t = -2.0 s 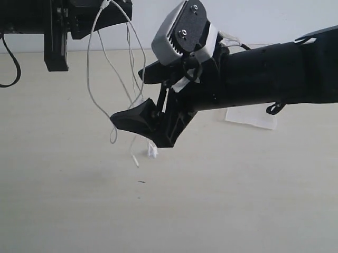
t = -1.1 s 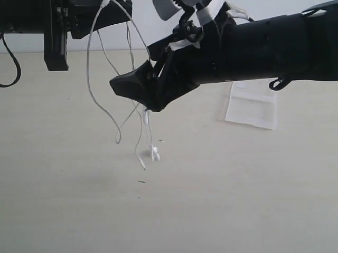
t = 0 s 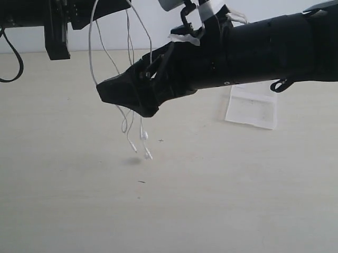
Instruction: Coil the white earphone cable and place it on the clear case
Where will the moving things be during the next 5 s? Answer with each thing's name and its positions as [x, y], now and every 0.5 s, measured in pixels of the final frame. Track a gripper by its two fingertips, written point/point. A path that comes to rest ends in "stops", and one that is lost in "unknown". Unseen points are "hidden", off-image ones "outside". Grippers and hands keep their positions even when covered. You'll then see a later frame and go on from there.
white earphone cable: [123, 71] [122, 67] [122, 65] [122, 64] [122, 62] [120, 57] [122, 57] [117, 54] [116, 55] [115, 53] [116, 58]
robot's right gripper: [98, 92]/[141, 65] [110, 96]/[149, 62] [110, 92]/[148, 54] [108, 77]/[149, 41] [98, 90]/[137, 51] [108, 84]/[148, 47] [105, 89]/[142, 49] [105, 87]/[140, 49] [99, 81]/[135, 46] [91, 78]/[129, 48] [95, 63]/[121, 43]

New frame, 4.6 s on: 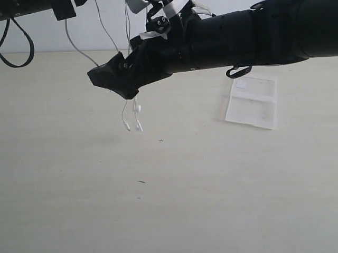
white earphone cable: [115, 53] [116, 60] [117, 67] [118, 66] [120, 63] [121, 61] [122, 63] [122, 64] [131, 62] [145, 50] [149, 46]
robot's left gripper: outside outside outside outside outside outside outside outside outside [130, 15]/[137, 31] [126, 33]/[134, 48]
robot's right gripper: [91, 78]/[130, 48] [99, 60]/[118, 46] [109, 56]/[109, 55] [101, 69]/[124, 52] [103, 68]/[127, 47] [109, 65]/[120, 56] [111, 62]/[112, 61] [112, 65]/[113, 64] [128, 56]/[129, 55] [151, 51]/[153, 50] [157, 26]/[158, 25]

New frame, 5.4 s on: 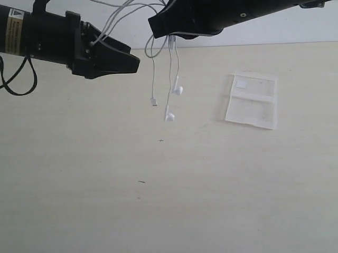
white earphone cable: [152, 43] [167, 43] [182, 43] [201, 57] [220, 70] [234, 65] [246, 54] [259, 44] [276, 34] [274, 28] [261, 41]
robot's left gripper: [132, 53]/[141, 67] [134, 75]/[144, 89] [130, 78]/[133, 83] [117, 78]/[117, 78] [117, 76]/[121, 83] [121, 65]/[127, 82] [122, 68]/[126, 81] [126, 76]/[126, 76] [125, 83]/[125, 83] [125, 83]/[125, 83] [125, 91]/[125, 92]
robot's right gripper: [152, 27]/[154, 26] [152, 21]/[154, 20] [187, 31]/[189, 30] [231, 55]/[233, 54] [238, 59]/[239, 57] [236, 60]/[237, 59] [269, 34]/[270, 33] [272, 3]/[274, 2] outside outside [271, 14]/[272, 13]

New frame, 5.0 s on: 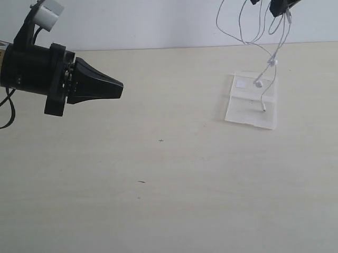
white earphone cable: [261, 41] [264, 58] [262, 67] [257, 80] [254, 90] [251, 91] [249, 91] [251, 92] stops
robot's left gripper: [125, 91]/[125, 92] [125, 92]/[125, 92] [126, 96]/[126, 96] [126, 95]/[126, 95] [126, 95]/[126, 95] [126, 95]/[126, 95] [126, 94]/[126, 94] [127, 94]/[127, 94] [124, 89]/[124, 89] [67, 74]/[67, 74] outside
robot's right gripper: [271, 14]/[272, 13] [279, 45]/[280, 45] [269, 48]/[271, 48] [264, 77]/[266, 77] [261, 101]/[262, 101] [255, 103]/[266, 104] [250, 92]/[275, 94] [251, 74]/[281, 77] [275, 72]/[276, 72] [302, 72]/[302, 72] outside

